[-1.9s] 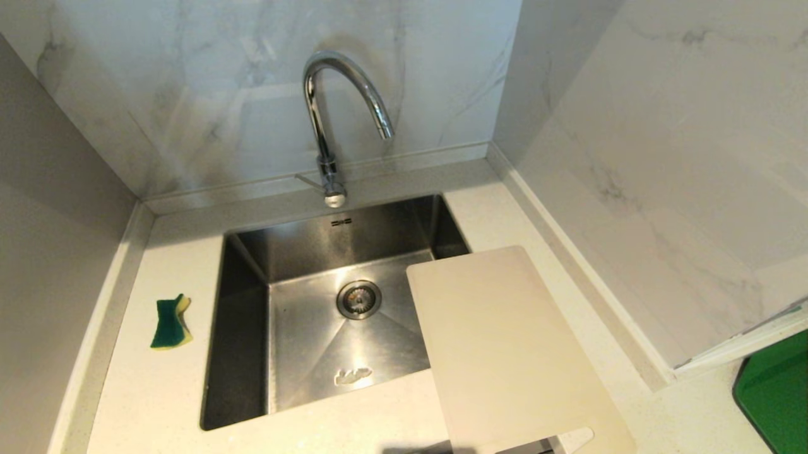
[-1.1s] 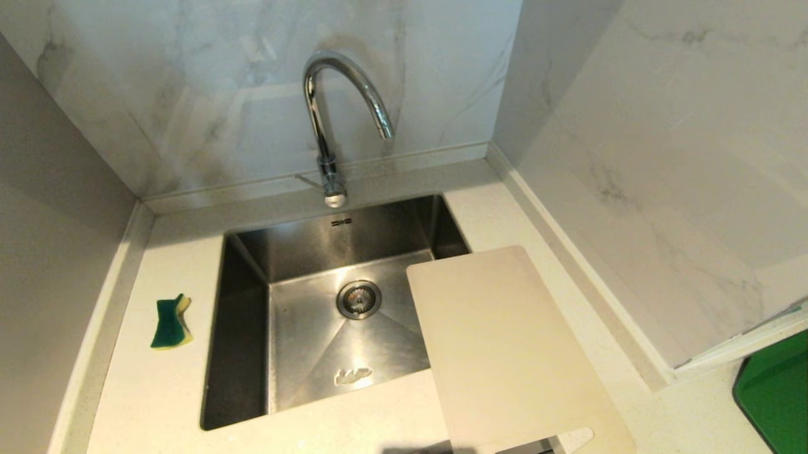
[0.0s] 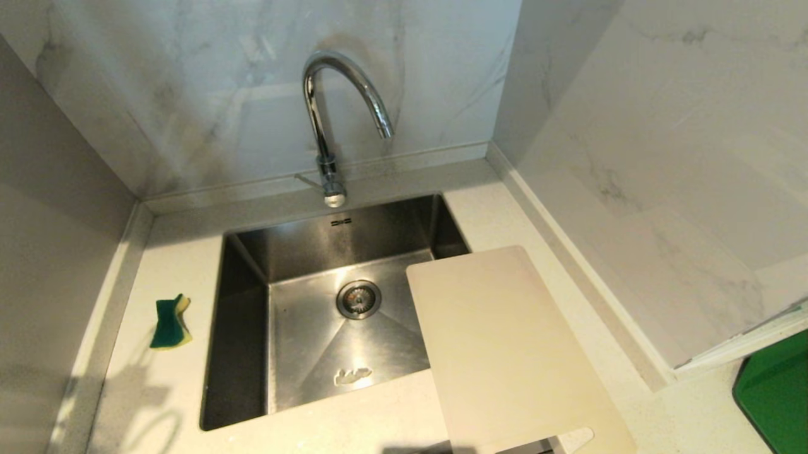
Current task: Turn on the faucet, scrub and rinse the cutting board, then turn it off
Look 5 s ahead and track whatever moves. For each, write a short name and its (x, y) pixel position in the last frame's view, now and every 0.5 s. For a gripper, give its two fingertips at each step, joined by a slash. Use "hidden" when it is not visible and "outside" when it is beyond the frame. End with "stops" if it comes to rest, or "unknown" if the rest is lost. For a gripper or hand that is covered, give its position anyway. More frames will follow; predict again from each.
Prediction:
robot's left gripper: outside outside outside outside outside outside (129, 90)/(130, 89) (229, 109)/(230, 109) (266, 136)/(276, 127) (261, 153)/(290, 122) (262, 164)/(301, 131)

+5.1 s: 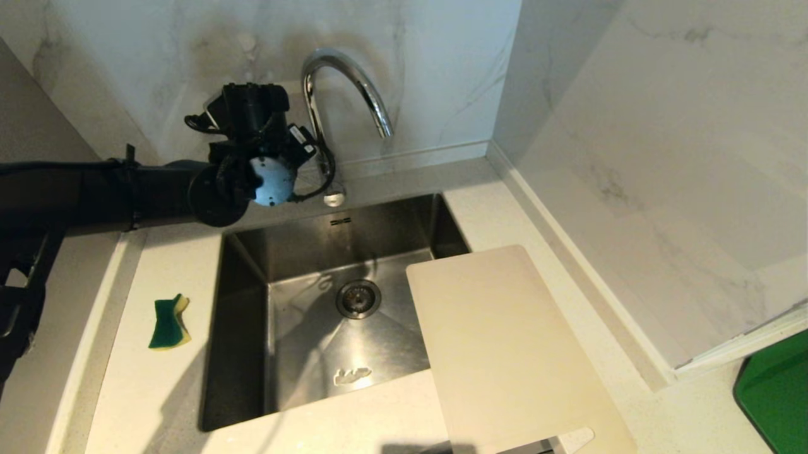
robot's left gripper: (262, 166)/(303, 133) (266, 184)/(310, 153) (276, 196)/(318, 164) (278, 200)/(316, 166) (278, 204)/(314, 169) (279, 207)/(312, 172) (280, 214)/(313, 180) (279, 217)/(311, 184) (278, 223)/(311, 191) (278, 230)/(312, 197) (280, 235)/(314, 202)

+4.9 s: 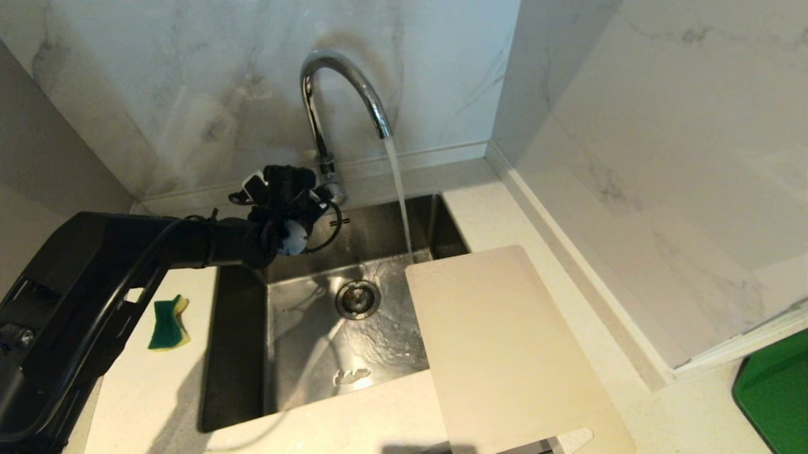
robot's left gripper: (280, 234)/(314, 201) (280, 234)/(314, 201) (280, 230)/(314, 196) (283, 225)/(318, 190) (280, 214)/(314, 177) (267, 196)/(302, 156) (227, 165)/(269, 124) (177, 150)/(229, 121) (163, 176)/(174, 174) (169, 221)/(170, 220) (179, 245)/(180, 245)

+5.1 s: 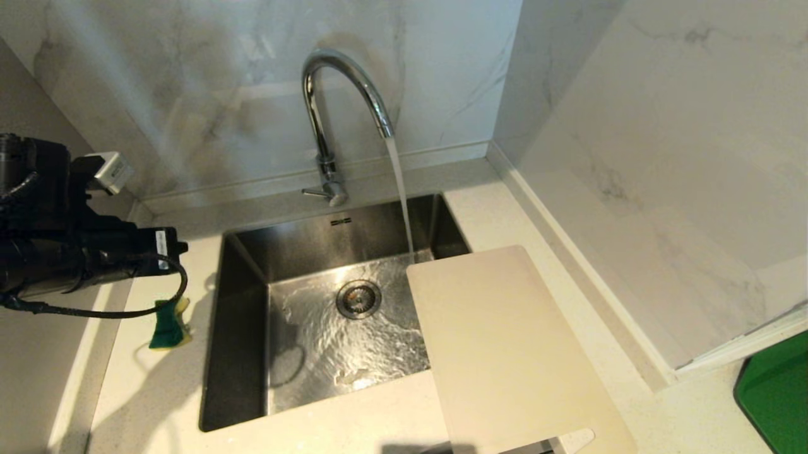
robot's left gripper: (180, 249)/(182, 249) (187, 290)/(188, 290) (177, 313)/(215, 309) (143, 322)/(200, 313) (138, 330)/(201, 315) (139, 324)/(200, 306) (136, 327)/(197, 307) (140, 327)/(200, 307) (146, 327)/(184, 314) (178, 326)/(180, 325) (171, 312)/(172, 311)

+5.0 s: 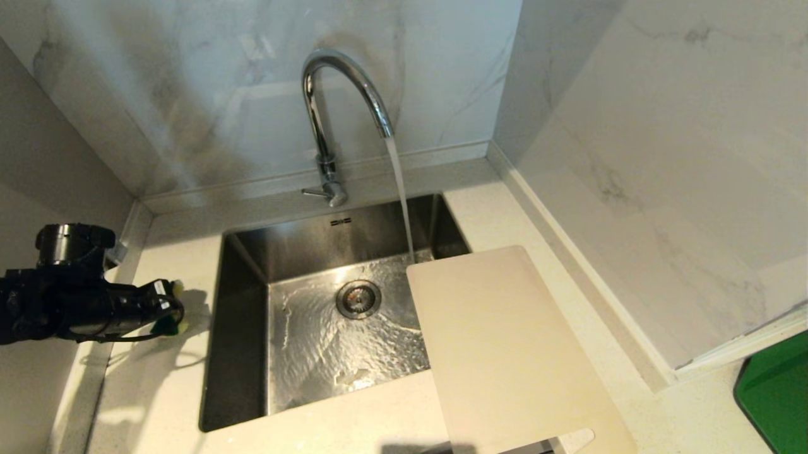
green and yellow sponge: (168, 309) (109, 232) hidden hidden hidden hidden hidden hidden hidden hidden hidden
robot's left gripper: (171, 312)/(172, 311) (104, 227)/(105, 227) outside outside outside outside outside outside outside outside outside

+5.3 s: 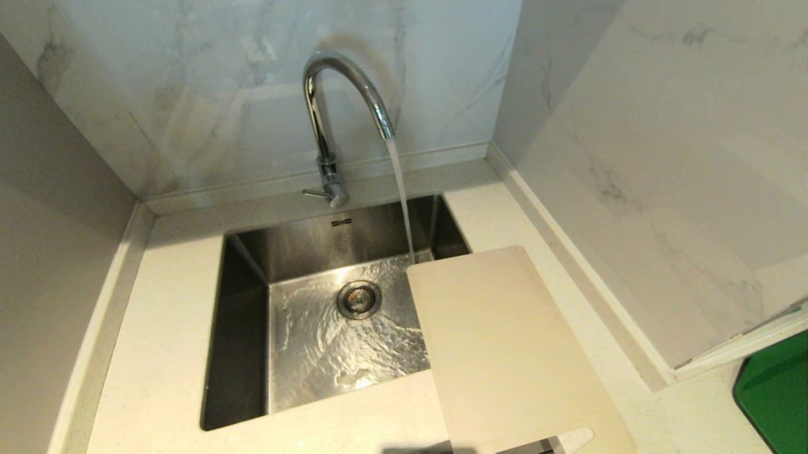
robot's right gripper: outside outside outside outside outside outside outside outside outside outside (782, 318)/(783, 317)

